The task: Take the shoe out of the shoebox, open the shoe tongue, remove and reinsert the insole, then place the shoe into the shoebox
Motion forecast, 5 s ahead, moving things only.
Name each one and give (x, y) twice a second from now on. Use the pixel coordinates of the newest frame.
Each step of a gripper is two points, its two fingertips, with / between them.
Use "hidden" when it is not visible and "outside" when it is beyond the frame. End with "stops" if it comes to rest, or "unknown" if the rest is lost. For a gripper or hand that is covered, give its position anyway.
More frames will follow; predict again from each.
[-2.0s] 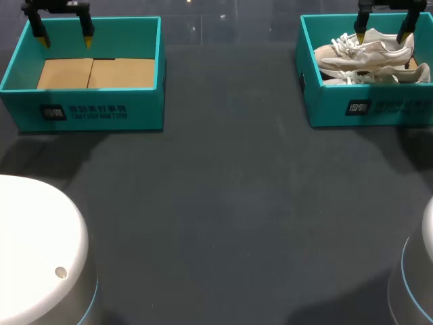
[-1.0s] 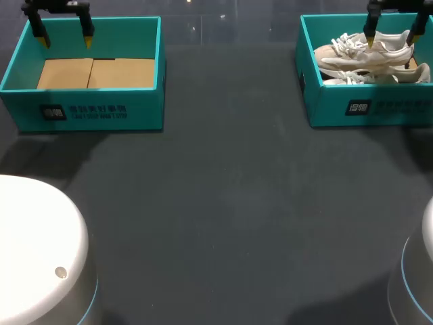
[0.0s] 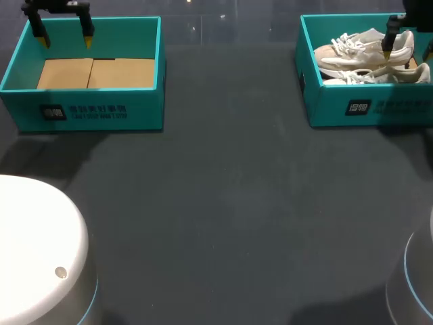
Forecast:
white sneaker: (378, 88) (378, 88) (378, 88) (378, 88) (378, 88) (378, 88) (378, 87) (377, 83) (377, 73) (379, 52) (379, 38)
robot's right gripper: (386, 60)/(421, 61) (400, 61)/outside (408, 67)/outside (414, 72)/outside (417, 79)/outside (414, 85)/outside (415, 87)/outside (422, 88)/(427, 87) (426, 80)/(431, 80) outside outside

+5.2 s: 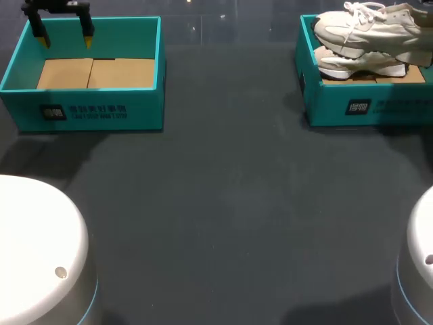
white sneaker: (378, 35) (349, 44) (325, 64) (302, 83) (286, 101) (275, 125) (260, 159) (249, 170) (241, 189) (235, 199) (231, 206)
robot's right gripper: outside (411, 48)/(417, 48) (387, 68)/(394, 67) (377, 79)/(384, 78) (349, 114)/(356, 113) (348, 115)/(355, 113) (323, 153)/(329, 152) (322, 158)/(328, 157) (306, 185)/(312, 184) (300, 192)/(306, 191) (295, 199)/(300, 197)

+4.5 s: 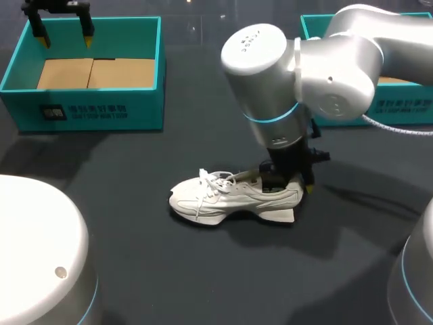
white sneaker: (235, 199) (231, 206) stops
robot's right gripper: (300, 192)/(306, 191) (295, 199)/(300, 197) (290, 201)/(298, 200) (272, 197)/(305, 192) (283, 182)/(317, 170) (298, 177)/(324, 163) (317, 187)/(330, 167) (331, 203)/(330, 173) (340, 212)/(330, 177) (342, 221)/(331, 185) (343, 222)/(334, 188)

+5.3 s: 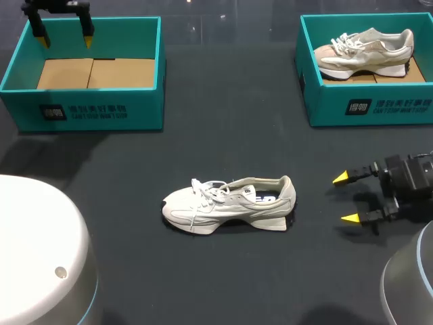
robot's right gripper: (342, 221)/(334, 188) (334, 219)/(327, 188) (330, 220)/(324, 190) (311, 221)/(305, 192) (305, 223)/(300, 194) (291, 221)/(287, 192) (283, 222)/(279, 192) (278, 223)/(274, 192) (272, 223)/(269, 193) (269, 223)/(265, 193) (266, 223)/(262, 192)

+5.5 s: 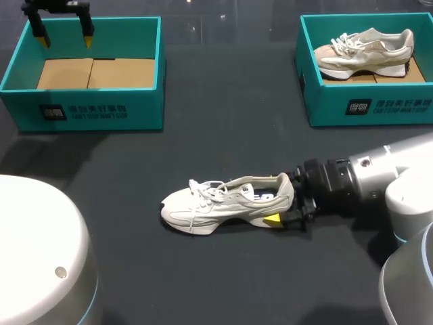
robot's left gripper: (52, 46)/(87, 46) (52, 46)/(87, 46) (52, 46)/(87, 46) (72, 61)/(110, 60) (79, 68)/(118, 68) (116, 99)/(155, 103) (130, 106)/(170, 108) (159, 131)/(200, 134) (192, 161)/(233, 168) (204, 164)/(244, 171) (218, 173)/(256, 180)

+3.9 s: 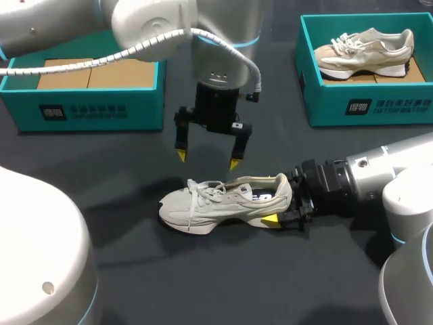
robot's left gripper: (187, 159)/(228, 165) (199, 162)/(239, 169) (216, 171)/(254, 178) (217, 182)/(254, 189) (217, 190)/(253, 197) (211, 193)/(246, 200) (214, 194)/(237, 198) (218, 190)/(232, 192) (225, 188)/(226, 188) (200, 183)/(202, 183) (174, 190)/(176, 190)

